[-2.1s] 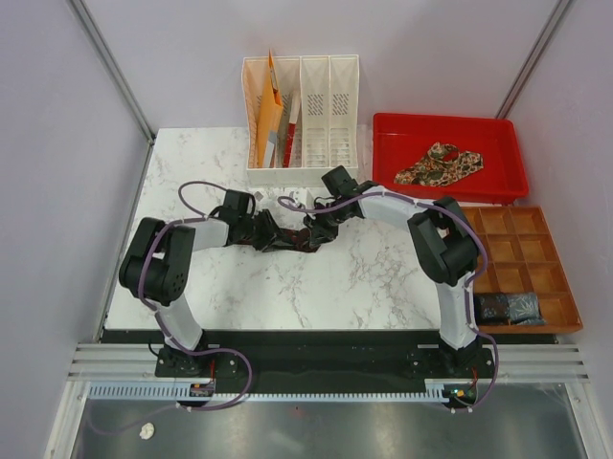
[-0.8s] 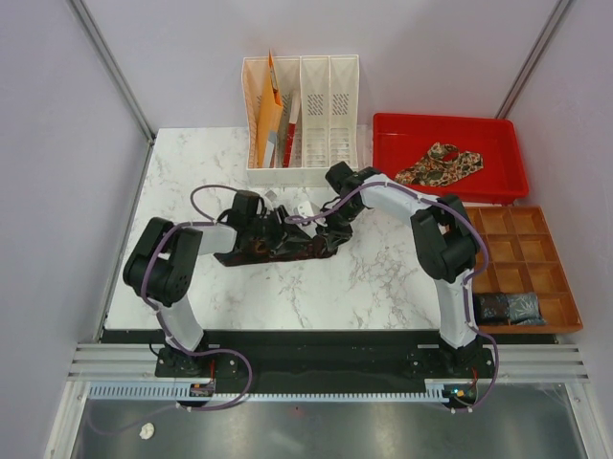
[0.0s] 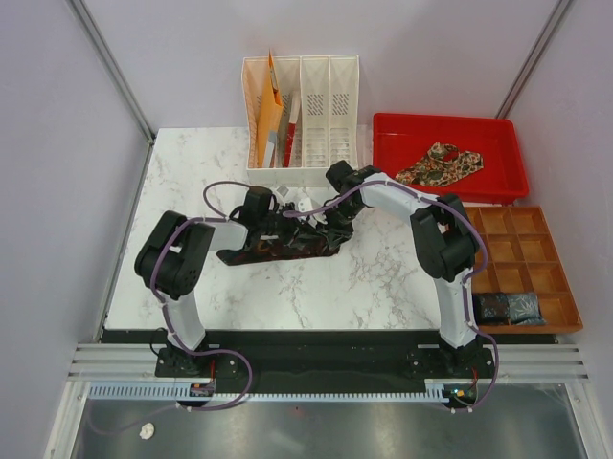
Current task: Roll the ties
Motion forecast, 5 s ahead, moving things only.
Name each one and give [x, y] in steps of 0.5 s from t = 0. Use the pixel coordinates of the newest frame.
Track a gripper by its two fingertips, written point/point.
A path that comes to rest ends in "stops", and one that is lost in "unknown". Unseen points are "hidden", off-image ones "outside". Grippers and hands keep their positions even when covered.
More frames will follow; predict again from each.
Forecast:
robot's left gripper: [318, 240]/[322, 235] [314, 242]/[314, 242] [308, 245]/[308, 245] [307, 246]/[307, 246] [299, 247]/[302, 245] [304, 243]/[310, 238] [312, 244]/[313, 243] [300, 254]/[300, 254] [295, 257]/[295, 257] [294, 257]/[294, 257] [289, 259]/[290, 258]
robot's right gripper: [330, 247]/[329, 243] [330, 252]/[327, 237] [324, 252]/[324, 233] [317, 261]/[318, 241] [316, 249]/[317, 243] [317, 249]/[317, 243] [319, 249]/[319, 242] [316, 255]/[316, 234] [313, 257]/[313, 232] [307, 261]/[300, 234] [300, 251]/[299, 250]

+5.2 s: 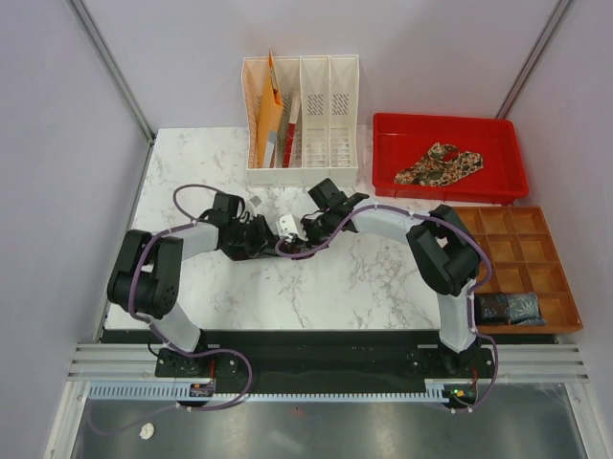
dark red patterned tie: [272, 249] [279, 246] [285, 244] [286, 244] [286, 245] [287, 243] [288, 241] [287, 238] [284, 236] stops
robot's left gripper: [285, 253]/[287, 252] [270, 249]/[270, 249] [269, 256]/[269, 256] [269, 254]/[275, 251] [293, 228]/[299, 224] [302, 243]/[309, 236] [308, 236]/[308, 236] [295, 237]/[295, 237] [292, 237]/[292, 237] [291, 237]/[291, 237] [274, 233]/[277, 231]
robot's right gripper: [300, 251]/[299, 249] [302, 249]/[301, 246] [313, 245]/[313, 242] [314, 248]/[314, 245] [313, 248]/[313, 245] [313, 247]/[313, 245] [314, 248]/[314, 243] [313, 253]/[312, 233] [305, 246]/[310, 223] [298, 244]/[303, 229] [298, 240]/[299, 235]

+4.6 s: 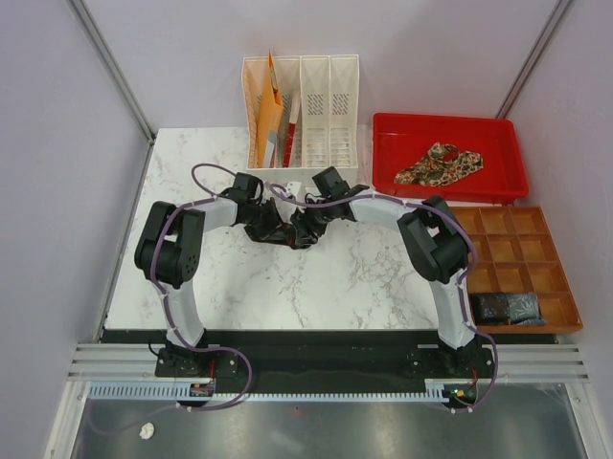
dark red patterned tie: [284, 235] [283, 234] [288, 240] stops
robot's left gripper: [291, 237]/[291, 237] [273, 231]/[276, 230] [276, 248]/[277, 248] [277, 257]/[277, 257] [285, 243]/[292, 238] [298, 243]/[303, 237] [298, 240]/[298, 240] [288, 245]/[288, 245] stops
robot's right gripper: [298, 243]/[301, 231] [298, 240]/[299, 235] [306, 243]/[307, 238] [311, 249]/[311, 243] [310, 249]/[309, 243] [310, 250]/[309, 244] [311, 254]/[310, 239] [312, 251]/[315, 228] [304, 249]/[308, 227] [297, 259]/[299, 237] [297, 250]/[297, 245]

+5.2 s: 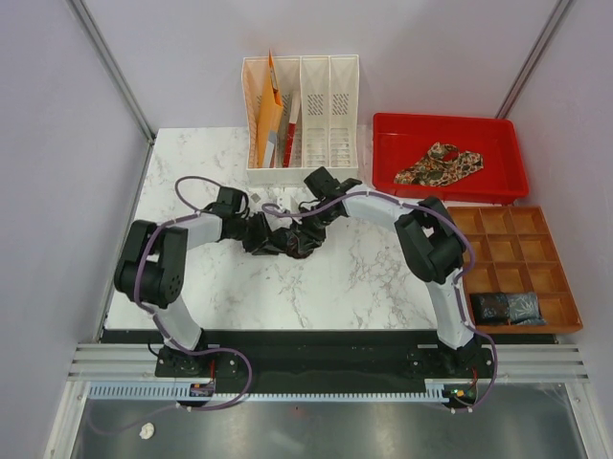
robot's left gripper: [278, 251]/[283, 249] [284, 246]/[294, 239] [297, 244]/[300, 241] [291, 244]/[291, 244] [289, 246]/[289, 246] [276, 246]/[283, 241] [271, 246]/[286, 236] [280, 243]/[290, 235] [286, 242]/[292, 237] [290, 239]/[290, 239] [288, 240]/[288, 240]
robot's right gripper: [300, 251]/[300, 245] [308, 257]/[307, 252] [309, 258]/[308, 252] [309, 266]/[306, 244] [300, 258]/[305, 238] [300, 252]/[301, 247] [300, 252]/[300, 247] [300, 252]/[301, 247] [300, 253]/[301, 247] [301, 253]/[302, 248] [300, 259]/[302, 243]

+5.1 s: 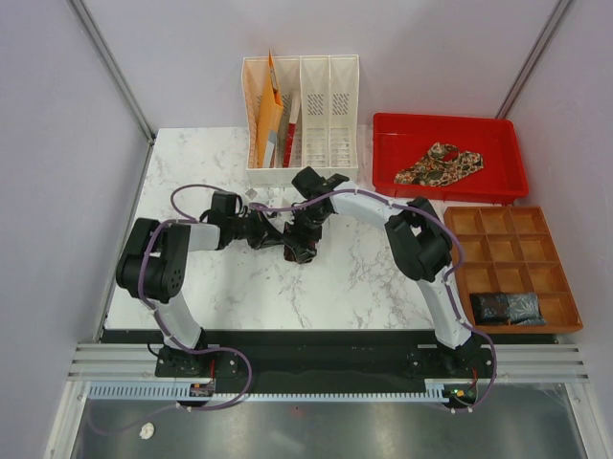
dark red patterned tie: [300, 251] [301, 250] [301, 250] [302, 250] [302, 250] [305, 251] [306, 251] [306, 246] [306, 239] [305, 235] [304, 233]
robot's left gripper: [287, 240]/[287, 240] [287, 239]/[287, 239] [287, 239]/[287, 239] [285, 242]/[291, 236] [289, 244]/[293, 238] [293, 242]/[293, 242] [293, 239]/[293, 239] [293, 234]/[293, 234] [297, 233]/[297, 233] [294, 231]/[294, 231] [293, 229]/[293, 229]
robot's right gripper: [300, 261]/[302, 240] [301, 259]/[304, 237] [303, 249]/[304, 245] [303, 251]/[303, 245] [303, 252]/[304, 245] [305, 254]/[306, 245] [309, 260]/[313, 235] [321, 226]/[335, 207] [307, 234]/[326, 209] [306, 248]/[325, 221] [291, 251]/[306, 224]

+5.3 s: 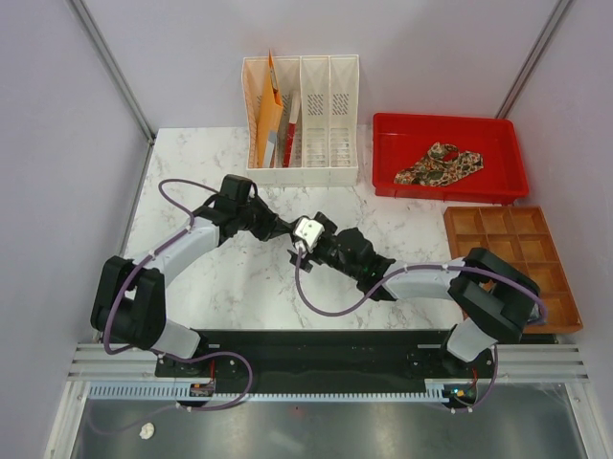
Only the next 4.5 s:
dark red patterned tie: [304, 232] [303, 230] [303, 230] [302, 230] [301, 230] [319, 226] [349, 220] [378, 213] hidden hidden
robot's left gripper: [292, 228]/[292, 228] [292, 228]/[292, 228] [292, 228]/[292, 228] [292, 228]/[292, 228] [293, 228]/[293, 228] [292, 230]/[301, 215] [277, 226]/[289, 200] [263, 224]/[278, 202] [262, 224]/[278, 203] [260, 220]/[275, 199]
robot's right gripper: [288, 250]/[303, 222] [287, 250]/[298, 227] [288, 250]/[301, 226] [288, 244]/[299, 227] [293, 239]/[298, 231] [300, 236]/[305, 229] [313, 228]/[318, 221] [364, 200]/[371, 195] [443, 205]/[452, 204] [508, 210]/[517, 214]

